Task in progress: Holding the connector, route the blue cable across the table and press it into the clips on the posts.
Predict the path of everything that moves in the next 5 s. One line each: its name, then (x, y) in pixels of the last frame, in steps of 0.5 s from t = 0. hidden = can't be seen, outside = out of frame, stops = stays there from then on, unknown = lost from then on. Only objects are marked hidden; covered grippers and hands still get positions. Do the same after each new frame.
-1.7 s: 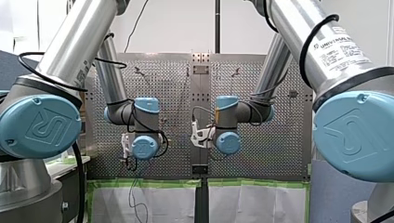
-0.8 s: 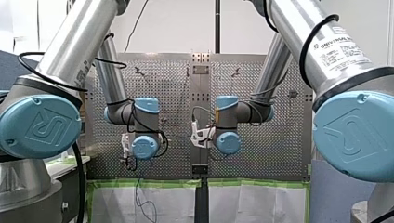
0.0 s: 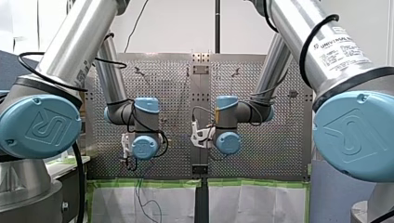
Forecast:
thin blue cable with connector: (147, 172) (147, 172) (147, 172) (147, 172) (147, 172) (147, 172) (147, 172) (146, 172) (143, 171) (143, 169) (143, 163)
robot's left gripper: (160, 135) (160, 135) (160, 135) (160, 135) (160, 135) (160, 135) (160, 135) (159, 135) (155, 133) (156, 132) (147, 116)
robot's right gripper: (210, 133) (210, 133) (210, 133) (210, 133) (210, 133) (210, 133) (210, 133) (210, 133) (210, 154) (208, 154) (197, 130)

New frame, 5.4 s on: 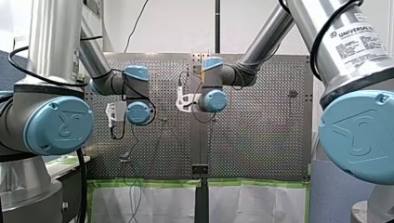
thin blue cable with connector: (138, 157) (139, 151) (138, 147) (134, 144) (134, 142) (134, 140) (133, 140) stops
robot's left gripper: (142, 107) (139, 88) (137, 84) (132, 80) (131, 75) (130, 70) (130, 71) (128, 70) (126, 70) (126, 73) (124, 80)
robot's right gripper: (193, 106) (184, 89) (175, 84) (173, 83) (170, 73) (168, 73) (169, 71) (166, 70) (165, 69) (168, 68) (171, 69)

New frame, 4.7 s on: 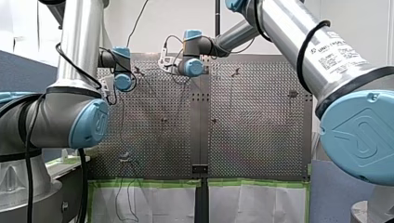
robot's left gripper: (127, 77) (125, 80) (124, 82) (129, 82) (128, 84) (129, 77) (136, 63) (144, 66) (147, 66) (148, 70) (149, 71)
robot's right gripper: (169, 69) (172, 69) (173, 70) stops

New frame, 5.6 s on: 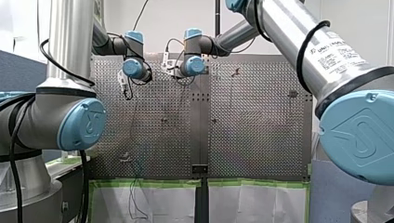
thin blue cable with connector: (137, 138) (139, 139) (140, 140) (140, 140) (141, 140) (141, 139) (141, 137) (141, 135) (141, 131) stops
robot's left gripper: (150, 75) (149, 90) (149, 103) (150, 110) (150, 117) (150, 122) (150, 122) (152, 122) (150, 118) (150, 120) (149, 123)
robot's right gripper: (174, 74) (175, 86) (179, 99) (180, 106) (180, 119) (183, 119) (184, 118) (190, 118) (196, 117) stops

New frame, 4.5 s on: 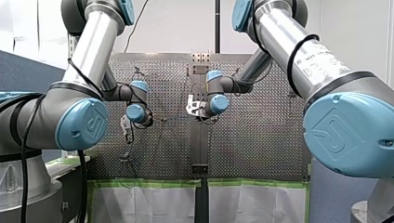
robot's left gripper: (150, 120) (149, 123) (150, 117) (158, 112) (166, 112) (174, 111) (176, 118) (178, 119) (176, 119) (175, 115) (173, 100)
robot's right gripper: (198, 117) (198, 117) (198, 117) (197, 117) (198, 117) (200, 117) (201, 117) (201, 117) (201, 117) (201, 107) (202, 91)

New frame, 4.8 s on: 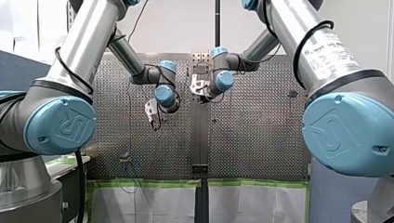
thin blue cable with connector: (141, 129) (146, 120) (151, 111) (153, 108) (154, 108) stops
robot's left gripper: (174, 106) (172, 91) (171, 74) (176, 69) (175, 73) (176, 73) (174, 75) (175, 76) (173, 79) (176, 77) (181, 60)
robot's right gripper: (202, 99) (204, 79) (207, 60) (208, 64) (210, 70) (214, 73) (219, 76) (221, 75) (220, 75) (219, 75) (221, 72)

